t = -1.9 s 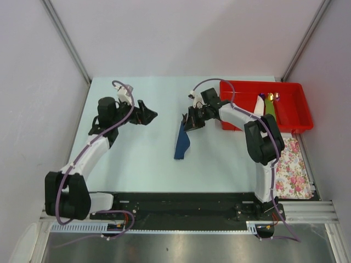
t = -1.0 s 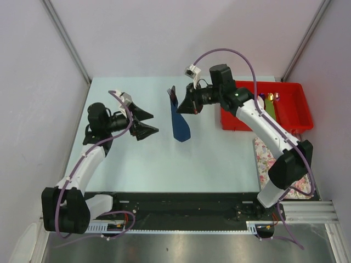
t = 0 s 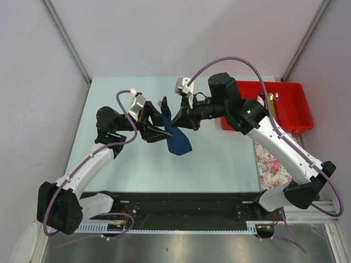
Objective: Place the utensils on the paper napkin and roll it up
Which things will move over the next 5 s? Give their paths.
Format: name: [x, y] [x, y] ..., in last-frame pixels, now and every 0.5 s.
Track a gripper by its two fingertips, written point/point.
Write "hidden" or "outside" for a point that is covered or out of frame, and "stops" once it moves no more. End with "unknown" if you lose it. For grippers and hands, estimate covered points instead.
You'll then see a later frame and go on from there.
blue napkin roll with utensils: [175, 130] [175, 132] [172, 129] [172, 126] [171, 127] [173, 122] [176, 111] [176, 105] [175, 104] [174, 104] [174, 101]
robot's left gripper: [175, 125]/[174, 135] [174, 129]/[174, 130] [172, 124]/[172, 125] [171, 122]/[171, 122] [175, 126]/[175, 127] [179, 126]/[178, 127] [177, 103]/[177, 104] [177, 100]/[177, 100] [179, 99]/[179, 100] [180, 102]/[180, 102] [169, 96]/[173, 105]
robot's right gripper: [171, 124]/[171, 124] [171, 124]/[171, 124] [176, 138]/[180, 123] [186, 138]/[186, 138] [183, 130]/[183, 130] [174, 134]/[174, 134] [197, 108]/[203, 102] [185, 113]/[191, 105] [177, 119]/[181, 112] [176, 120]/[176, 120] [176, 116]/[176, 116]

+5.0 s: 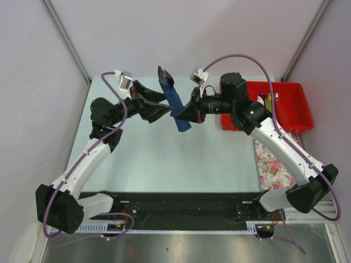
robot's left gripper: [169, 96]/[173, 106] [176, 104]/[176, 113] [177, 108]/[176, 109] [177, 107]/[176, 107] [178, 106]/[178, 107] [179, 105]/[179, 106] stops
robot's right gripper: [176, 116]/[176, 116] [174, 116]/[174, 116] [173, 116]/[173, 116] [173, 119]/[177, 111] [174, 119]/[177, 112] [176, 118]/[176, 117] [176, 120]/[177, 118] [177, 123]/[180, 119] [180, 125]/[180, 125] [185, 117]/[191, 110] [179, 116]/[183, 110]

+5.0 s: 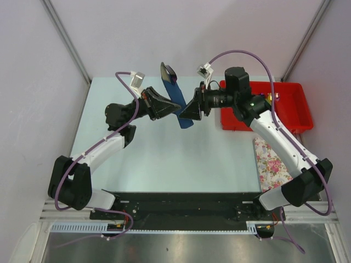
blue napkin roll with utensils: [177, 97] [179, 96] [217, 92] [240, 94] [237, 102] [234, 105] [230, 106] stops
robot's left gripper: [181, 105]/[181, 105] [181, 103]/[181, 105] [174, 102]/[178, 110] [172, 110]/[177, 119] [173, 111]/[179, 119] [173, 113]/[181, 121] [173, 115]/[180, 122] [173, 115]/[181, 122] [173, 114]/[181, 121] [172, 113]/[180, 120] [163, 105]/[173, 110]
robot's right gripper: [179, 116]/[183, 110] [180, 114]/[180, 114] [211, 101]/[211, 101] [239, 107]/[239, 107] [236, 112]/[236, 112] [232, 115]/[232, 115] [230, 117]/[230, 117] [230, 118]/[231, 119] [228, 115]/[233, 119] [229, 114]/[237, 118] [234, 103]/[244, 109]

